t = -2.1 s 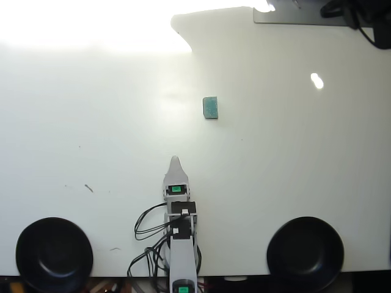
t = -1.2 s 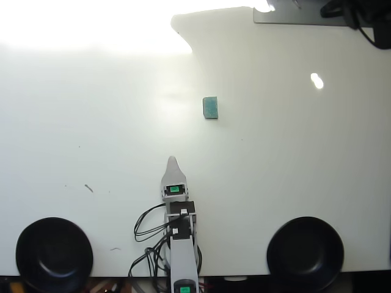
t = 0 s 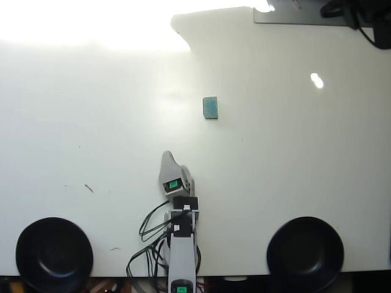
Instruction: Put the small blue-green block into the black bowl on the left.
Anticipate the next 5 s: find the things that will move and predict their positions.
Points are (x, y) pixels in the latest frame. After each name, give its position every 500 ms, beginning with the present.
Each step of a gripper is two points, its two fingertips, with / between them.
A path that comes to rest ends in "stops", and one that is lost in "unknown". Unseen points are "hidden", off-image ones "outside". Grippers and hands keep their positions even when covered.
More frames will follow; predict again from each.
small blue-green block: (210, 107) (210, 107) (210, 107) (212, 108) (214, 108) (215, 109) (216, 113) (209, 109) (176, 107) (119, 134) (73, 193)
gripper: (172, 142)/(180, 160) (172, 126)/(189, 140) (180, 108)/(203, 122) (200, 94)/(224, 110) (209, 90)/(231, 104) (205, 95)/(225, 109) (204, 96)/(221, 109) (209, 98)/(221, 108) (163, 94)/(178, 99) (97, 127)/(112, 124) (52, 200)/(63, 189)

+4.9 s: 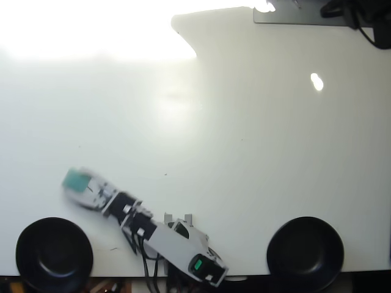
small blue-green block: (77, 181) (58, 241) (58, 252) (63, 251) (69, 250) stops
gripper: (56, 186)/(68, 177) (34, 256)/(43, 242) (35, 272)/(46, 262) (34, 280)/(39, 265) (32, 284)/(40, 261) (29, 260)/(46, 236) (49, 175)/(69, 171) (113, 128)/(125, 140) (158, 134)/(160, 149) (171, 142)/(170, 157) (175, 143)/(173, 159)

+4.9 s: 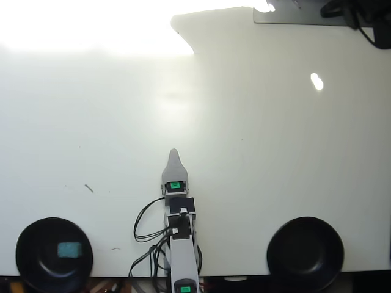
gripper: (174, 142)/(172, 159) (177, 145)/(174, 164) stops

